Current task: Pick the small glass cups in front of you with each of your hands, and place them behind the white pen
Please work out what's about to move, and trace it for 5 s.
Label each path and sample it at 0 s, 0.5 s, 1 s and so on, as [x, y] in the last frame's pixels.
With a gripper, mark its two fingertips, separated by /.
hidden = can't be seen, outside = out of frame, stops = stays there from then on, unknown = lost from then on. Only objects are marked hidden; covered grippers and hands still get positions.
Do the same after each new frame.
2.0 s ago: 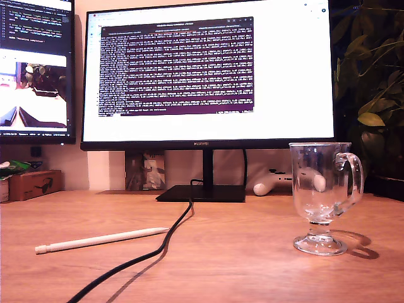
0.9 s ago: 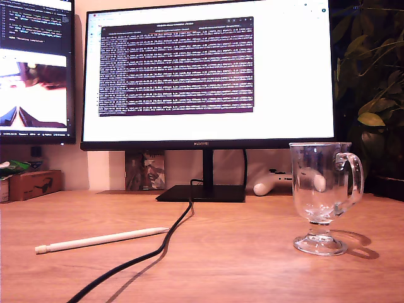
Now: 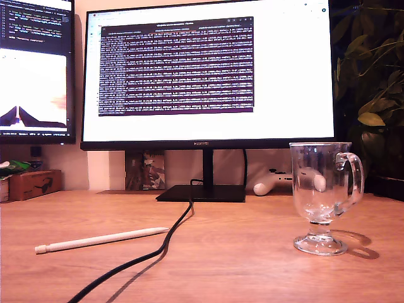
clear glass mug with handle: [323, 197] [323, 197] [323, 197] [318, 195] [311, 193] [296, 191] [281, 188] [279, 187] [278, 186] [275, 185] [273, 185]
right gripper: outside [347, 151]/[359, 150] [332, 170]/[351, 167] [340, 187]/[346, 183] [332, 187]/[337, 184] [312, 180]/[319, 179] [294, 174]/[301, 173] [291, 173]/[298, 172] [289, 171]/[296, 171] [287, 170]/[294, 170] [284, 169]/[291, 169]

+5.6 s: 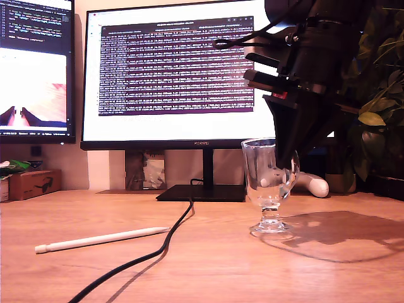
clear glass mug with handle: [270, 184] [261, 177] [252, 170] [241, 166] [212, 169] [154, 171] [140, 173] [127, 160] [123, 159] [128, 170] [128, 183]
clear glass mug with handle: hidden hidden hidden [2, 163] [6, 153] [15, 146] [20, 144] [24, 142] [27, 141] [28, 140] [30, 139]
left gripper: outside outside outside outside outside [1, 122]/[3, 118] [6, 121]/[9, 117] [10, 120]/[13, 117] [13, 120]/[16, 117] [15, 119]/[18, 116] [16, 119]/[19, 116]
right gripper: [280, 169]/[288, 169] [271, 158]/[279, 158] [262, 148]/[270, 148] [252, 140]/[259, 140] [224, 140]/[230, 139] [166, 145]/[172, 144] [150, 152]/[157, 151] [138, 145]/[144, 144] [133, 142]/[139, 141] [137, 153]/[145, 152] [138, 168]/[145, 167]

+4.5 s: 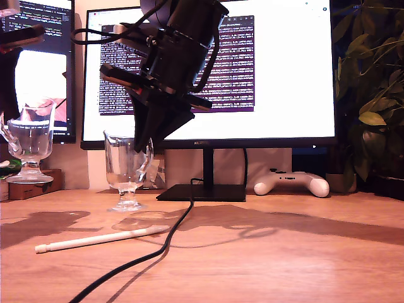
clear glass mug with handle: [128, 170] [128, 182] [127, 186] [126, 186] [123, 186] [119, 186] stops
clear glass mug with handle: [28, 140] [30, 139] [34, 138] [44, 137] [52, 140] [59, 145] [60, 156] [59, 170] [62, 180] [64, 187] [63, 192]
left gripper: [15, 119]/[18, 116] [16, 119]/[19, 116] [19, 118]/[24, 115] [26, 117]/[30, 113] [32, 121]/[37, 117] [39, 128]/[44, 124] [40, 139]/[45, 135] [38, 153]/[43, 149] [41, 163]/[46, 159] [42, 171]/[48, 167] [27, 173]/[41, 168]
right gripper: [137, 152]/[145, 151] [138, 167]/[145, 167] [137, 171]/[149, 170] [135, 171]/[152, 172] [161, 147]/[175, 148] [205, 107]/[211, 106] [224, 88]/[227, 87] [225, 85]/[229, 84] [223, 83]/[227, 83] stops

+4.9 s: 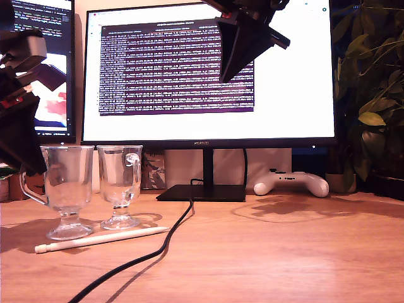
left gripper: [33, 176]/[45, 171] [5, 160]/[23, 153] outside outside outside outside [8, 81]/[12, 78] outside outside outside outside
right gripper: [222, 83]/[225, 82] [220, 83]/[223, 82] [243, 86]/[246, 86] [266, 90]/[269, 89] [301, 97]/[304, 97] [335, 105]/[338, 104] outside outside outside outside outside

